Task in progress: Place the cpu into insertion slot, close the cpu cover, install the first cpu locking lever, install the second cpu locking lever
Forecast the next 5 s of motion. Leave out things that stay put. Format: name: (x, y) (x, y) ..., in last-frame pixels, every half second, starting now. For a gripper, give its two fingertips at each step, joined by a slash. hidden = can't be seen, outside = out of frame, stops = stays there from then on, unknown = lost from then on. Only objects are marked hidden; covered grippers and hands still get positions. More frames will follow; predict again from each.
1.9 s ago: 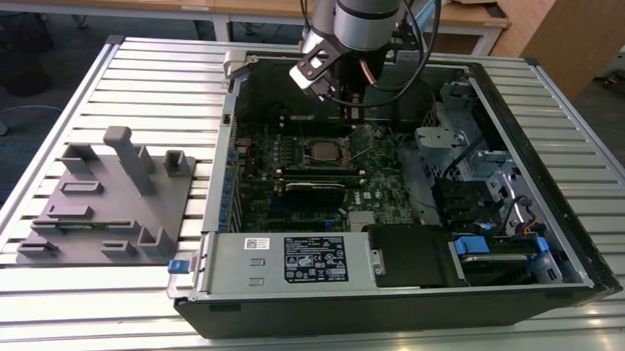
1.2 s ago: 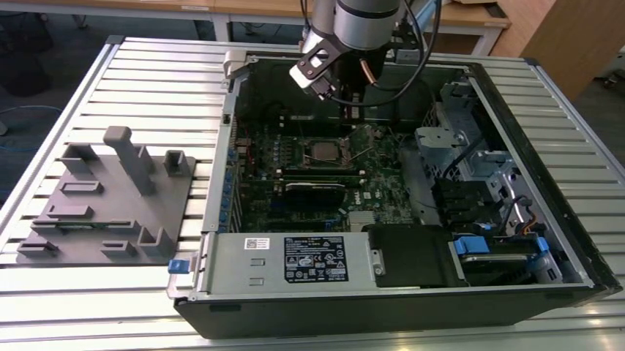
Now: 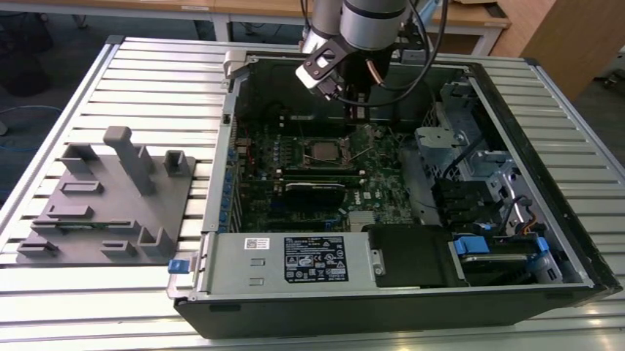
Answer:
gripper: (348, 136)/(348, 136) (352, 136)/(352, 136) (356, 136)/(356, 136) (360, 136)/(360, 136) (362, 136)/(362, 136) (364, 136)/(364, 136) (367, 136)/(367, 136) (369, 136)/(369, 136) (373, 136)/(373, 136) (375, 136)/(375, 136) (379, 136)/(379, 136)

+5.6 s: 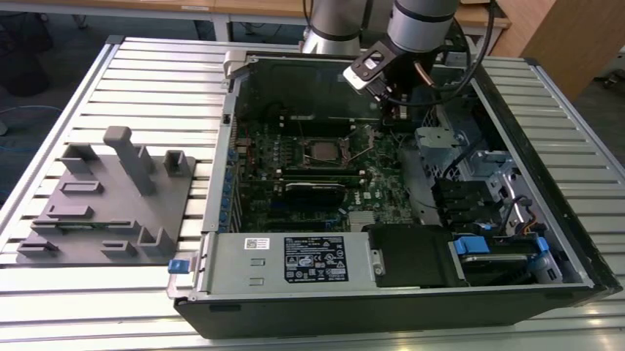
gripper: (382, 136)/(382, 135) (382, 137)/(382, 137) (382, 138)/(382, 138) (382, 139)/(382, 139) (381, 139)/(381, 139) (379, 139)/(379, 139) (379, 139)/(379, 139) (379, 140)/(379, 140) (377, 140)/(377, 140) (371, 140)/(371, 140) (363, 140)/(363, 140)

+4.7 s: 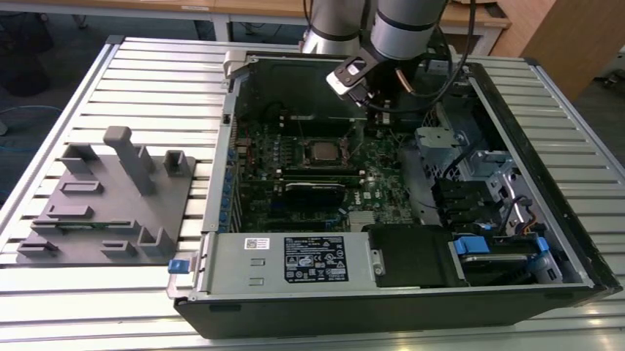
metal CPU socket cover: (353, 140) (347, 140) (336, 144) (325, 151) stops
gripper: (368, 140)/(368, 140) (360, 140)/(360, 140) (351, 140)/(351, 140) (350, 140)/(350, 140) (349, 140)/(349, 140) (348, 140)/(348, 140) (347, 141)/(347, 141) (341, 142)/(341, 142) stops

